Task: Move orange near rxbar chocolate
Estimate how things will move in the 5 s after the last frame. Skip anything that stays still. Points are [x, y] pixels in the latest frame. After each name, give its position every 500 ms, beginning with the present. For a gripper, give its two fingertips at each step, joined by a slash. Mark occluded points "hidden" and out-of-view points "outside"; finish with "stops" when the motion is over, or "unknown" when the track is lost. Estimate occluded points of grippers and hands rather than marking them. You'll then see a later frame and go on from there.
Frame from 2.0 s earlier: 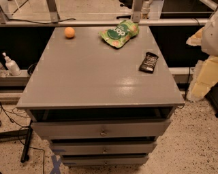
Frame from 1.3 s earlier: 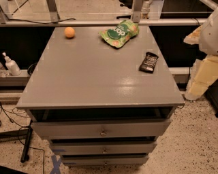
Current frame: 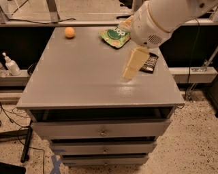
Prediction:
robot gripper with yellow fingers: [125, 80]/[119, 28] [106, 74]/[102, 26] [87, 69]/[86, 24] [70, 64]/[72, 22] [59, 61]/[64, 22] [60, 56]/[66, 22] [65, 50]/[72, 22] [66, 44]/[74, 21] [63, 39]/[72, 20] [60, 37]/[70, 20] [60, 38]/[70, 20]

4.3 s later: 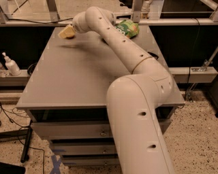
orange: [69, 32] [69, 32] [69, 32] [69, 32] [69, 32] [69, 33] [68, 32] [68, 29] [74, 22] [81, 15] [88, 15]
robot gripper with yellow fingers: [60, 36]/[71, 19] [60, 37]/[70, 20] [60, 38]/[69, 21] [60, 40]/[69, 22] [58, 41]/[67, 23] [60, 38]/[66, 26] [61, 36]/[66, 27] [63, 31]/[66, 26] [68, 24]/[71, 19] [75, 17]/[78, 12] [82, 18]/[84, 12]

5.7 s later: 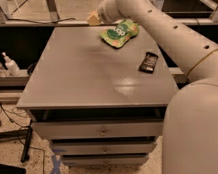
orange: [95, 20] [109, 15] [129, 11] [146, 12] [158, 19] [161, 22] [164, 24] [174, 30] [179, 42] [181, 53] [181, 61]
robot gripper with yellow fingers: [89, 23]/[91, 16] [103, 18]/[105, 12] [122, 14]/[123, 8] [138, 15]/[138, 9] [150, 23]/[149, 16] [153, 25]/[152, 18] [156, 28]/[155, 20] [165, 34]/[165, 26] [170, 47]/[169, 39] [173, 58]/[172, 49] [172, 66]/[172, 57]

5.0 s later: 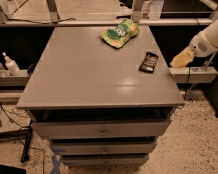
orange: [181, 61] [177, 65] [170, 68] [167, 68] [164, 68] [165, 69] [168, 74] [165, 76] [163, 78] [161, 79] [161, 79]
robot gripper with yellow fingers: [172, 66]/[172, 57] [168, 70]/[168, 61] [162, 73]/[163, 65] [159, 73]/[160, 64] [156, 73]/[158, 64] [155, 73]/[157, 63] [153, 76]/[157, 59] [154, 75]/[158, 57] [154, 75]/[158, 56] [154, 71]/[158, 51] [153, 60]/[157, 42]

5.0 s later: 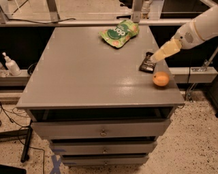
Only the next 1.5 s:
robot gripper with yellow fingers: [153, 60]/[157, 42] [167, 41]/[170, 26] [182, 22]/[184, 11] [192, 8]/[193, 0]

